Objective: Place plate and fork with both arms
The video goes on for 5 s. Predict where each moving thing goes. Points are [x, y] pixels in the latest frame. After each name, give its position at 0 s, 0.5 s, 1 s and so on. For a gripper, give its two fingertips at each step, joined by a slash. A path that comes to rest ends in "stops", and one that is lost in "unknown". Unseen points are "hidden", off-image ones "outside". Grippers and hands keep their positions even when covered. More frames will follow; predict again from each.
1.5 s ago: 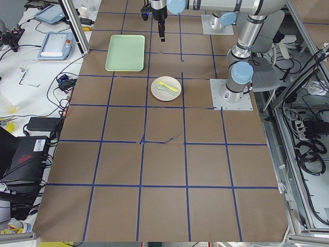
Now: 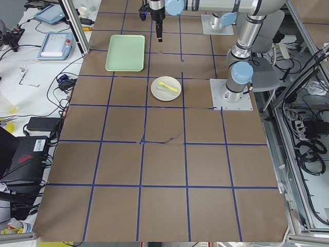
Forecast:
robot's left gripper: [161, 42]/[161, 33] [160, 42]/[160, 32] [160, 42]/[160, 33] [161, 42]/[161, 33] [161, 43]/[161, 33] [161, 43]/[161, 33] [161, 43]/[160, 33] [158, 49]/[157, 39] [155, 73]/[155, 61] [156, 92]/[160, 80] [155, 102]/[160, 91]

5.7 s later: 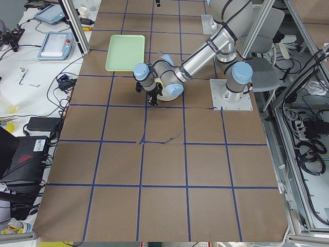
round white plate: [166, 89] [166, 89] [166, 89] [164, 88] [158, 81] [146, 66] [137, 57] [132, 55] [127, 52] [124, 50] [124, 50]
robot's left gripper: [158, 105]/[162, 96] [160, 102]/[162, 99] [160, 101]/[160, 100] [160, 102]/[160, 101] [156, 97]/[155, 96] [144, 75]/[144, 74] [133, 63]/[133, 63] [125, 60]/[125, 59] [124, 60]/[124, 60] [125, 59]/[125, 58] [123, 65]/[123, 55]
robot's right gripper: [158, 7]/outside [159, 7]/outside [158, 7]/outside [157, 7]/outside [157, 7]/outside [157, 7]/outside [157, 8]/outside [157, 8]/[156, 0] [157, 9]/[156, 1] [154, 10]/[153, 2] [144, 12]/[143, 4]

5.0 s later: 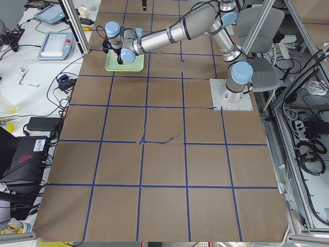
yellow plastic fork: hidden [124, 48] [124, 48] [124, 48] [124, 48] [124, 48] [124, 48] [124, 48] [124, 46] [124, 43] [123, 39]
robot's left gripper: [123, 64]/[123, 55] [130, 70]/[132, 61] [137, 75]/[139, 66] [141, 77]/[144, 67] [142, 78]/[145, 68] [142, 79]/[145, 69] [141, 80]/[144, 70] stops
robot's right gripper: [144, 11]/[144, 3] [133, 21]/[133, 13] [127, 33]/[127, 28] [125, 40]/[125, 37] [123, 45]/[123, 42] [123, 48]/[123, 45] [125, 50]/[125, 47] [126, 50]/[126, 48] [126, 49]/[126, 49] [125, 43]/[125, 42] [122, 36]/[122, 36]

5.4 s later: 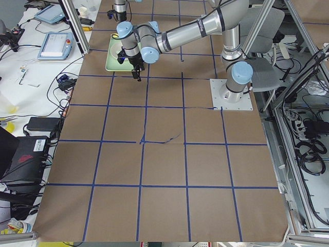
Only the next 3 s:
robot's left gripper: [140, 81]/[143, 71] [140, 82]/[143, 72] [140, 79]/[143, 69] [140, 69]/[142, 60] [146, 56]/[147, 45] [149, 49]/[149, 38] [147, 50]/[147, 40]
robot's right gripper: [123, 38]/[123, 38] [126, 41]/[126, 40] [124, 35]/[125, 30] [132, 19]/[132, 13] [145, 4]/outside [153, 5]/outside [153, 3]/outside

